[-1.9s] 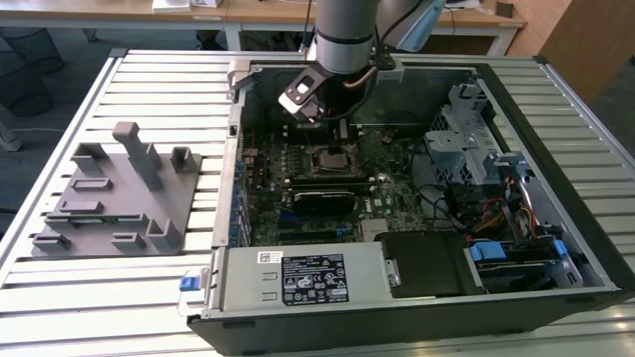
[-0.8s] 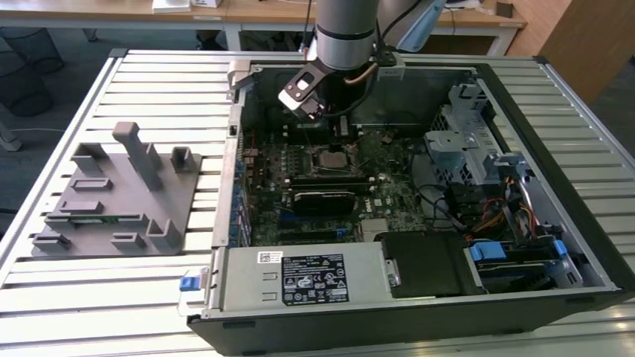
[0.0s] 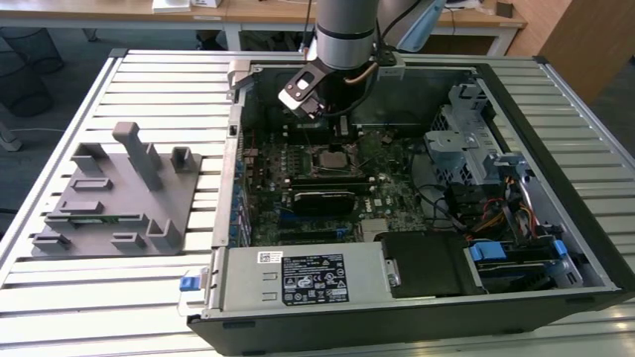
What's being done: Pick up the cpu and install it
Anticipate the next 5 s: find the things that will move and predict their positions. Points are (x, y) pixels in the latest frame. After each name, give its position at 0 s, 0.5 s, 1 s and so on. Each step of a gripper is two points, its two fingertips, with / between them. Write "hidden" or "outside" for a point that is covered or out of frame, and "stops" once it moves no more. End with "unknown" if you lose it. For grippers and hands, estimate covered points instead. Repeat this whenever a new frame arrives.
gripper: (334, 155)/(334, 155) (334, 155)/(334, 155) (334, 153)/(334, 153) (335, 152)/(335, 152) (335, 150)/(335, 150) (335, 148)/(335, 148) (335, 146)/(335, 146) (336, 142)/(336, 142) (337, 137)/(336, 136) (340, 136)/(339, 136) (347, 136)/(347, 135)

